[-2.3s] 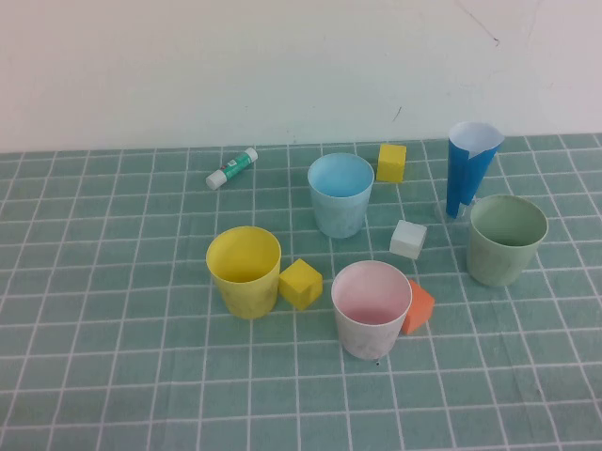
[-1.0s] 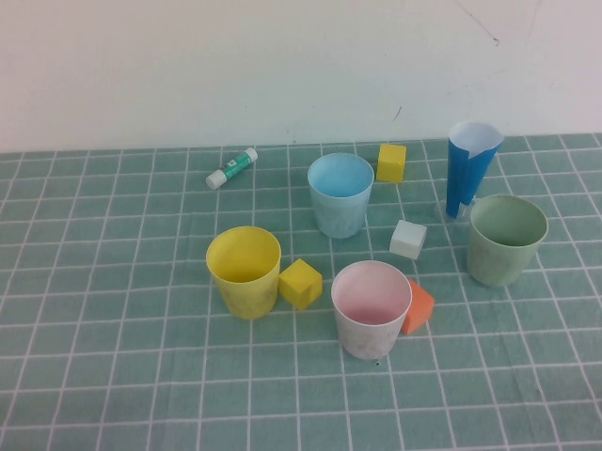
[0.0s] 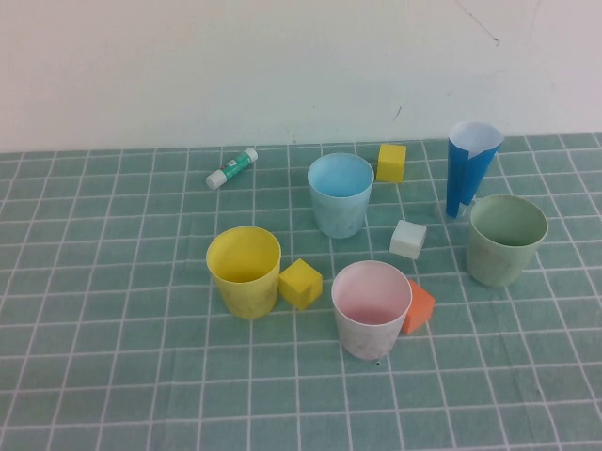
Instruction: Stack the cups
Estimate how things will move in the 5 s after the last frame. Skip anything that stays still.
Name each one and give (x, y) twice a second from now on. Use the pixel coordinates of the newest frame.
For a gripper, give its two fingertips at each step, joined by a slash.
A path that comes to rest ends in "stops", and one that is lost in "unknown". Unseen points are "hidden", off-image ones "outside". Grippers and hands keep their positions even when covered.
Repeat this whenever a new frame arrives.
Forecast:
yellow cup: (245, 272) (245, 272) (245, 272) (245, 262) (246, 239) (247, 215) (263, 190) (301, 161) (340, 160) (344, 179) (344, 182)
robot's left gripper: outside outside outside (151, 222)/(151, 222) (195, 217)/(221, 226) (218, 268)/(224, 270) (266, 97)/(268, 97) (315, 140)/(316, 140) (305, 136)/(324, 136) (263, 21)/(264, 21) outside

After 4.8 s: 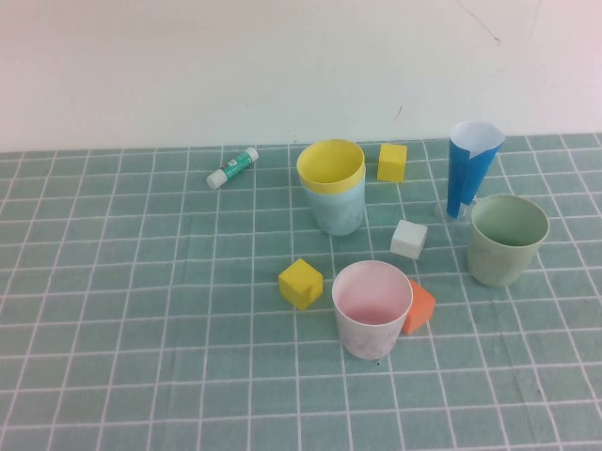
yellow cup: (333, 181) (343, 182) (342, 183) (341, 183) (341, 183) (341, 183) (341, 183) (341, 183) (341, 183) (343, 184) (356, 188)
light blue cup: (335, 194) (343, 195) (342, 195) (340, 195) (340, 195) (340, 195) (340, 195) (340, 195) (340, 195) (342, 197) (354, 202)
green cup: (506, 241) (506, 241) (506, 238) (505, 233) (420, 229) (388, 273) (381, 284) (374, 295) (371, 300) stops
robot's left gripper: outside (110, 14)/(110, 15) outside outside outside outside outside outside outside (8, 360)/(8, 360) (8, 358)/(8, 358)
robot's right gripper: outside (587, 249)/(592, 244) (522, 225)/(546, 205) (509, 226)/(511, 225) (421, 211)/(422, 209) (388, 255)/(389, 253) (381, 269)/(387, 250) (342, 192)/(353, 165) (337, 132)/(353, 103) (348, 166)/(358, 150) (352, 118)/(354, 115)

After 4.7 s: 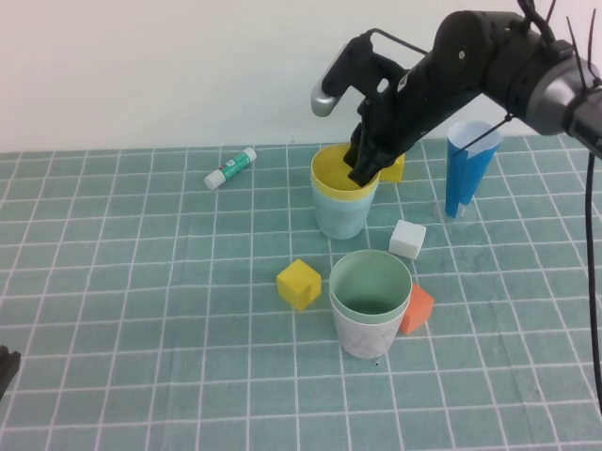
yellow cup: (344, 185) (364, 190) (383, 195) (377, 263) (373, 279) stops
light blue cup: (343, 197) (362, 205) (380, 213) (375, 276) (372, 290) stops
robot's left gripper: (8, 358)/(8, 359) (8, 357)/(8, 357) outside outside outside outside outside outside outside outside outside
robot's right gripper: (351, 163)/(353, 160) (370, 70)/(371, 68) (386, 155)/(387, 152) (381, 230)/(382, 228) (374, 224)/(380, 208) (434, 46)/(436, 41) outside outside outside outside outside

